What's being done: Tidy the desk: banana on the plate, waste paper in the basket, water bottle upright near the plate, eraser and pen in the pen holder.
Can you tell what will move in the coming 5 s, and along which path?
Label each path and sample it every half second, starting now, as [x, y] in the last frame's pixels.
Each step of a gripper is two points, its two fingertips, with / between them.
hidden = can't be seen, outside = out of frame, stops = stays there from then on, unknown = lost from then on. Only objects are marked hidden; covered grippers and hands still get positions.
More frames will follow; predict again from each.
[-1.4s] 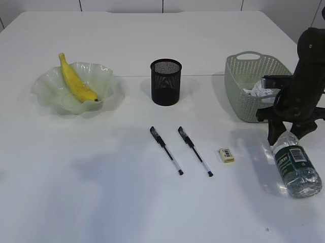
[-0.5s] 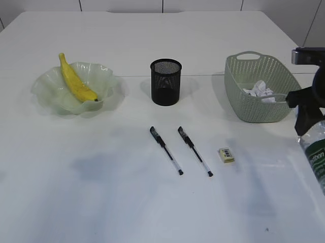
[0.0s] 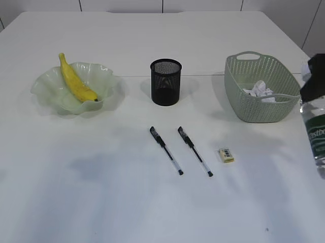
clear water bottle with green label: [319, 125] [277, 95] [235, 65] [210, 47] [207, 42] [206, 41] [206, 41] [206, 41] [206, 41] [206, 41] [205, 43]
robot's left gripper: outside outside outside outside outside/[11, 63] [11, 35]/[28, 36] [76, 55]/[91, 61] [134, 55]/[144, 62] [142, 69]/[156, 78] [163, 47]/[185, 57] [175, 21]/[196, 27]
robot's right gripper: [309, 99]/outside [255, 56]/[268, 57] [214, 25]/[224, 22] outside outside stops

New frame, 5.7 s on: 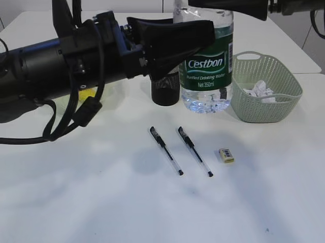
clear water bottle with green label: [205, 47] [204, 49] [204, 49] [204, 49] [202, 52] [199, 57] [185, 53] [148, 44] [123, 47] [103, 46] [106, 69]
robot's left gripper: [195, 28]/[213, 32] [215, 40]/[234, 45] [217, 35]/[233, 38] [217, 36]/[231, 39] [215, 34]/[229, 38] [210, 46]/[225, 52] [192, 42]/[205, 46] [158, 35]/[168, 41] [136, 46]/[144, 54] [111, 42]/[119, 50] [115, 69]/[123, 78]
robot's right gripper: outside outside outside outside outside outside [208, 28]/[219, 13] [235, 69]/[251, 55] [266, 87]/[288, 73] stops

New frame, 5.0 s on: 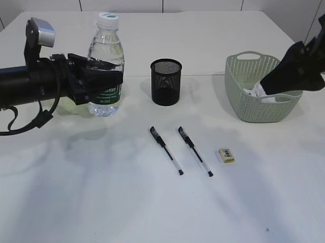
clear water bottle with green label: [106, 67] [107, 91] [107, 107] [106, 105] [106, 106] [105, 106] [105, 108] stops
robot's left gripper: [115, 67]/[123, 76] [114, 91]/[123, 98] [113, 104]/[123, 111] [112, 105]/[121, 111] [111, 104]/[122, 111] [113, 106]/[125, 115] [112, 102]/[125, 112] [108, 77]/[122, 88] [92, 34]/[109, 47] [84, 30]/[101, 38] [49, 24]/[71, 31]

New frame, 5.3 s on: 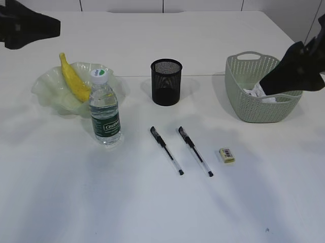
robot's left gripper: [33, 21]/[57, 27] outside outside outside/[7, 50] outside/[17, 56] stops
robot's right gripper: [266, 87]/[288, 74] [258, 81]/[280, 73] [258, 82]/[281, 79] [266, 90]/[291, 88] [269, 93]/[295, 93] [248, 104]/[272, 99] [225, 126]/[247, 121] [218, 147]/[239, 142] [218, 156]/[238, 151] [214, 160]/[234, 155] [214, 163]/[233, 159]

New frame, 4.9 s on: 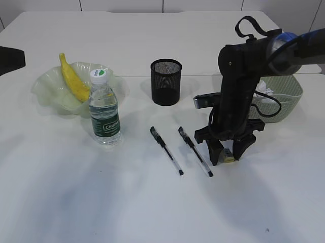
small yellow eraser: [226, 155] [225, 156] [217, 132] [205, 99] [185, 76] [174, 61] [168, 59] [167, 57] [165, 59] [164, 82] [165, 93]
robot's right gripper: [214, 163]/[233, 159] [220, 162]/[228, 160] [217, 151]/[225, 149] [200, 103]/[208, 102] [180, 78]/[187, 78] [171, 59]/[178, 60] [165, 57]/[171, 58] [163, 54]/[169, 55] [162, 54]/[170, 55] [161, 51]/[171, 53] [160, 62]/[171, 65]

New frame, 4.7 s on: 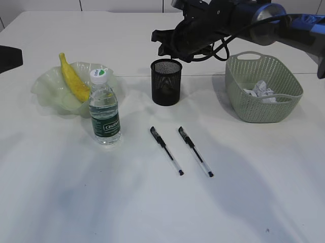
robot's left gripper: outside/[15, 55] outside/[15, 55] outside/[15, 55] outside/[16, 56] outside/[18, 57] outside/[19, 58] outside/[18, 57] outside/[18, 57] outside/[16, 65] [3, 68]/[25, 79] outside/[14, 77]
robot's right gripper: [161, 52]/[171, 54] [161, 61]/[171, 63] [173, 60]/[185, 60] [184, 34]/[196, 33] [202, 34]/[215, 33] [224, 49]/[239, 47] [247, 70]/[263, 67] [264, 109]/[281, 105] [261, 107]/[277, 103] [259, 104]/[275, 100] [259, 104]/[274, 100]

